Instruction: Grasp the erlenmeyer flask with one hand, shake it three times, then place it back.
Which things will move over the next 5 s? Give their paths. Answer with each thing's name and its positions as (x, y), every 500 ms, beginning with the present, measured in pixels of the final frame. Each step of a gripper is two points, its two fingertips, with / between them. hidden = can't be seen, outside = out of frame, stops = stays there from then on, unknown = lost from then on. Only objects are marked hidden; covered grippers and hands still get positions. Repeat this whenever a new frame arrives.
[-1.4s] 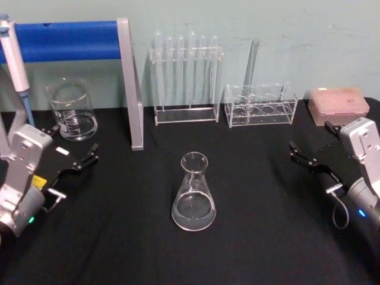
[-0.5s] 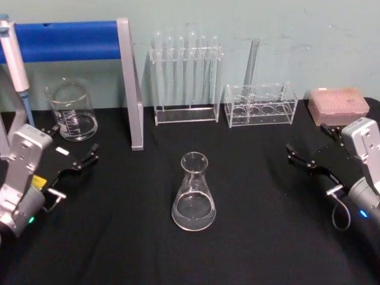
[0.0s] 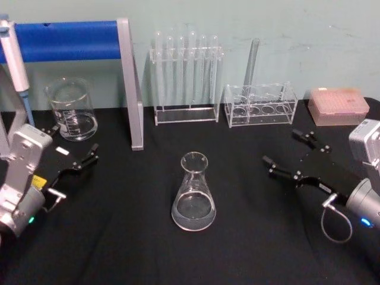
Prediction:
robot's right gripper: (268, 160)/(295, 135) (244, 185)/(266, 154) (224, 197)/(241, 165) (203, 192)/(218, 160) (191, 187)/(206, 156) (184, 188)/(199, 156) (183, 183)/(199, 153) (183, 183)/(199, 153) (183, 183)/(199, 153) (185, 178)/(196, 157) (187, 174)/(194, 161)

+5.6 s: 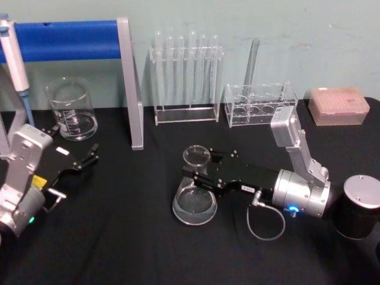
glass erlenmeyer flask: (195, 188) (208, 147) (251, 122) (233, 129) (215, 136) (183, 140) (221, 134) (272, 133) (274, 133) (216, 138) (207, 138)
robot's right gripper: (188, 169)/(196, 155) (203, 124)/(216, 114) (251, 96)/(268, 89) (275, 98)/(293, 93) (225, 105)/(242, 98) (170, 117)/(186, 106) (209, 107)/(226, 99) (280, 105)/(299, 100) (280, 105)/(299, 100) (207, 114)/(223, 105) (196, 111)/(213, 102)

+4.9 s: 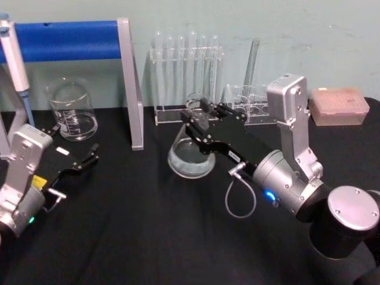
glass erlenmeyer flask: (194, 140) (259, 131) (250, 131) (223, 133) (202, 134) (208, 129) (278, 130) (286, 135) (230, 142) (208, 154) (205, 171)
robot's right gripper: (188, 115)/(204, 105) (256, 101)/(274, 95) (305, 106)/(325, 102) (256, 103)/(274, 97) (188, 111)/(204, 101) (203, 105)/(219, 96) (277, 103)/(296, 98) (291, 109)/(310, 104) (221, 118)/(238, 109) (201, 129)/(216, 119) (198, 152)/(210, 139)

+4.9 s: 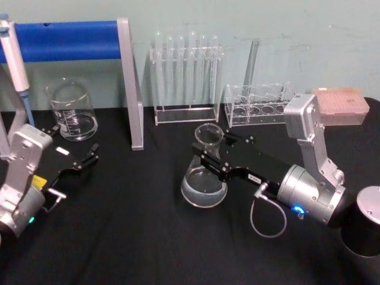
glass erlenmeyer flask: (205, 169) (204, 179) (203, 189) (202, 195) (202, 197) stops
robot's right gripper: (199, 145)/(211, 133) (196, 167)/(207, 153) (195, 174)/(204, 159) (195, 176)/(204, 162) (195, 177)/(204, 163) (194, 179)/(203, 166) (194, 179)/(203, 166) (194, 179)/(203, 166) (193, 183)/(205, 166) (190, 189)/(209, 160) (190, 188)/(209, 159)

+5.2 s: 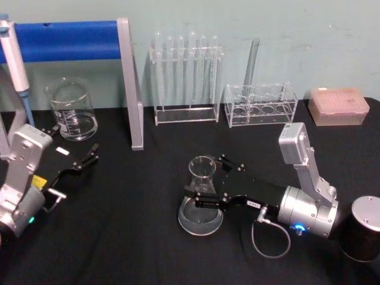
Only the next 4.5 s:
robot's right gripper: (189, 189)/(208, 160) (194, 198)/(213, 167) (222, 199)/(243, 169) (258, 152)/(287, 131) (264, 138)/(296, 125) (264, 150)/(295, 139) stops

